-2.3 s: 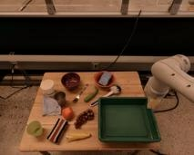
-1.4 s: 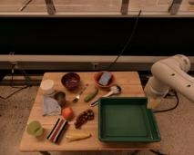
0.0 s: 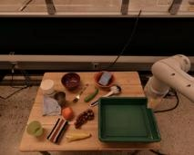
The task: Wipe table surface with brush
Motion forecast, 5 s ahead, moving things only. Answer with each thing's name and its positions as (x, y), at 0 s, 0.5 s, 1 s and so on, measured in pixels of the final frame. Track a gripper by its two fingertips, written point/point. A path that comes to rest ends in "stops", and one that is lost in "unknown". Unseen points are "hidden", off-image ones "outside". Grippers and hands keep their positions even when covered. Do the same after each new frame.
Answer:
white dish brush: (108, 95) (108, 95) (108, 95) (108, 95) (108, 95) (108, 95) (108, 95) (108, 95) (106, 95) (107, 94) (115, 92)
robot's right gripper: (149, 110)/(145, 92) (138, 100)/(132, 84) (124, 93)/(117, 79) (118, 92)/(111, 78) (115, 94)/(108, 81) (116, 93)/(111, 81) (123, 93)/(118, 80) (124, 96)/(119, 84) (118, 97)/(113, 87) (115, 91)/(114, 90) (124, 86)/(124, 85)

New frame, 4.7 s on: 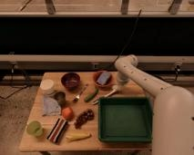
white dish brush: (109, 94) (119, 90) (123, 94) (112, 97) (104, 97) (112, 94) (121, 92) (121, 95) (111, 100) (98, 103) (96, 95)
robot's right gripper: (119, 90)/(118, 89) (128, 86)/(128, 85) (133, 91)/(132, 90) (124, 94)/(124, 93) (114, 90)/(114, 89) (119, 87)/(118, 86) (130, 88)/(129, 88) (134, 93)/(133, 92) (123, 97)/(123, 96) (110, 97)/(110, 97) (104, 87)/(103, 87)

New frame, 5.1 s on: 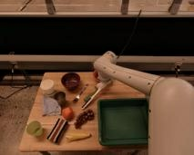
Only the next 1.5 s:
white dish brush: (96, 93) (105, 88) (117, 86) (124, 90)
robot's right gripper: (104, 86)/(104, 85) (113, 81)/(113, 81) (127, 80)/(126, 79) (137, 87)/(136, 86)

